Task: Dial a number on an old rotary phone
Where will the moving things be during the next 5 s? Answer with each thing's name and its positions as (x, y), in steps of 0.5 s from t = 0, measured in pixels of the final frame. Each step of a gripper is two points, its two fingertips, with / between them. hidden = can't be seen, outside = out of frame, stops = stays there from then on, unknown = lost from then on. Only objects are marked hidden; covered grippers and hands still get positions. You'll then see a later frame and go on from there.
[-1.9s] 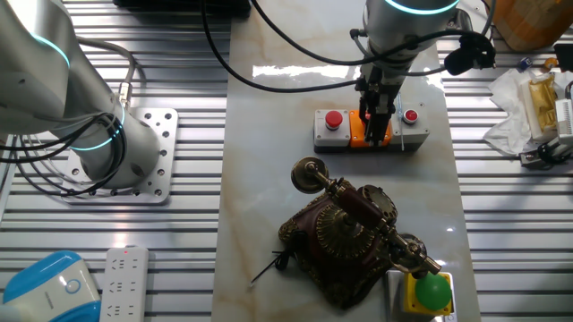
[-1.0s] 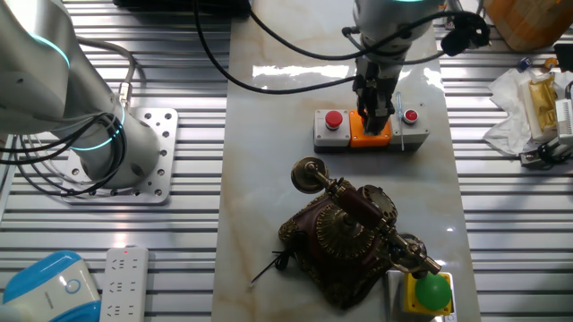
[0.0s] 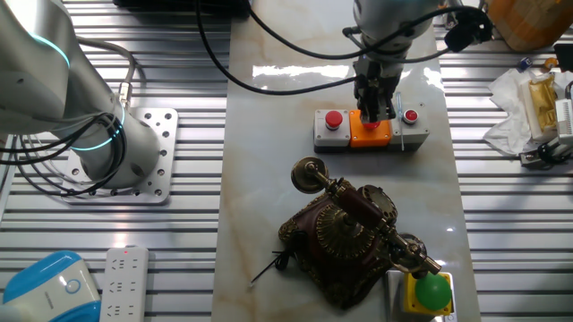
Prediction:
gripper: (366, 119)/(366, 119) (367, 117)/(367, 117) (374, 117)/(374, 117) (384, 114)/(384, 114) (392, 109)/(392, 109) (401, 106)/(401, 106) (402, 102)/(402, 102) (401, 99)/(401, 99) (397, 98)/(405, 102) (395, 98)/(406, 102) (391, 97)/(409, 103)

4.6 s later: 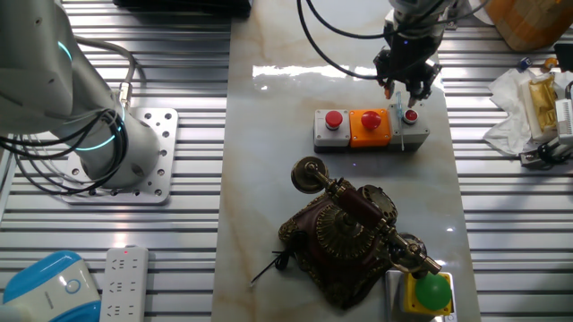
gripper: (393, 97)/(409, 103) (391, 97)/(409, 103) (392, 98)/(408, 102) (396, 100)/(405, 101) (391, 99)/(410, 101) (393, 100)/(405, 101) (394, 100)/(404, 101) (389, 99)/(408, 101) (386, 101)/(407, 102) (381, 102)/(409, 103) (380, 102)/(409, 104)

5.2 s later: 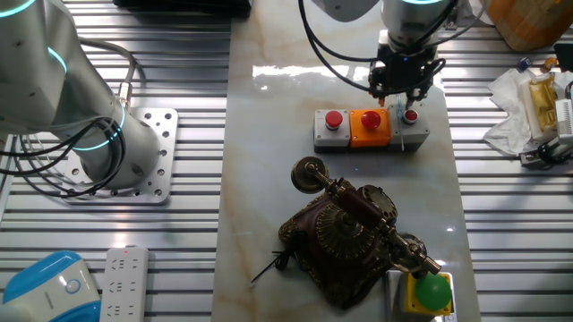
thin blue-handled screwdriver: (400, 118) (395, 118) (389, 117) (388, 116) (388, 115) (388, 114) (389, 116) (392, 129) (394, 144) (394, 154) (398, 164)
gripper: (383, 103)/(404, 104) (384, 100)/(401, 102) (389, 100)/(393, 100) (389, 100)/(393, 101) (390, 100)/(394, 100) (392, 95)/(396, 96) (392, 103)/(395, 103) (395, 116)/(400, 117) (400, 130)/(404, 131) (401, 138)/(405, 139) (408, 146)/(412, 148)

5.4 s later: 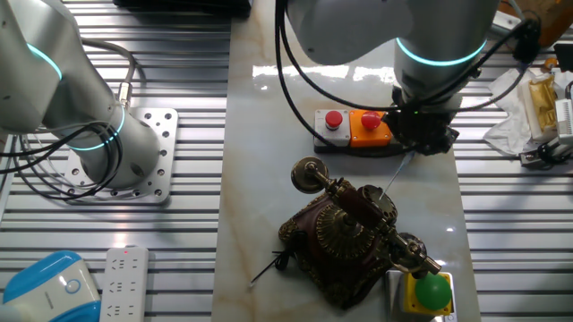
gripper: (413, 150)/(416, 152) (419, 153)/(422, 155) (420, 153)/(424, 155) (421, 155)/(425, 157) (422, 155)/(425, 157) (424, 153)/(428, 156) (424, 154)/(427, 156) stops

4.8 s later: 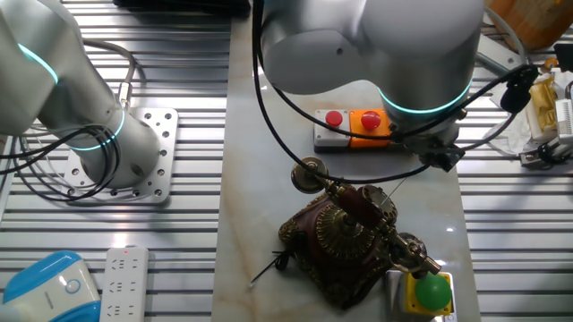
thin blue-handled screwdriver: (406, 177) (404, 180) (403, 181) (401, 181) (399, 181) (398, 182) (398, 181) (398, 181) (396, 180) (395, 178) (394, 175)

